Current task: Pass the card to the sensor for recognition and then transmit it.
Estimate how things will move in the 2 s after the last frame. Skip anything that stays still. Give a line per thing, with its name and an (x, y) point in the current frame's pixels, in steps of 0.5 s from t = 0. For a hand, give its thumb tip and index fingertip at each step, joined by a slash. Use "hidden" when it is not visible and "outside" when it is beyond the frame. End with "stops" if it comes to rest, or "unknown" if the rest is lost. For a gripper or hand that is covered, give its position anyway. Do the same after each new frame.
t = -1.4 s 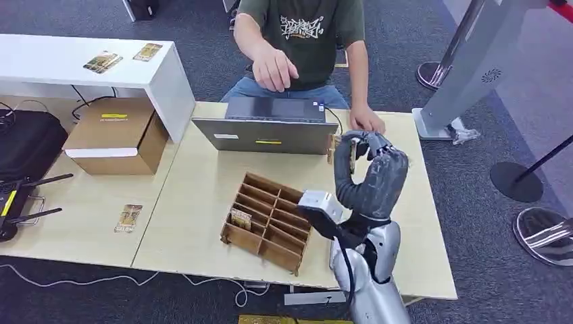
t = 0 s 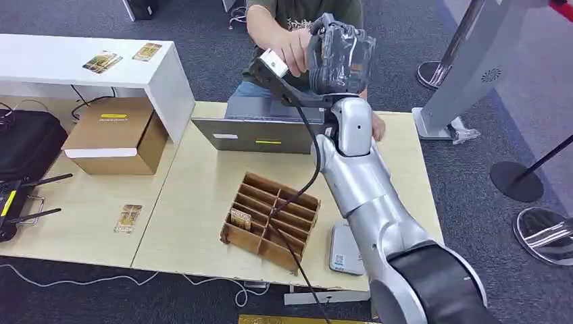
gold patterned card: hidden hidden (265, 35) (164, 44) (145, 49)
five-fingered robot hand: (314, 38)/(313, 28) (312, 42)/(312, 32) (300, 60)/(329, 1) (298, 58)/(329, 0) (300, 57)/(334, 0)
human hand on the left: (312, 54)/(310, 68) (311, 52)/(308, 67) (263, 24)/(258, 41) (165, 35)/(156, 38) (146, 43)/(137, 41)

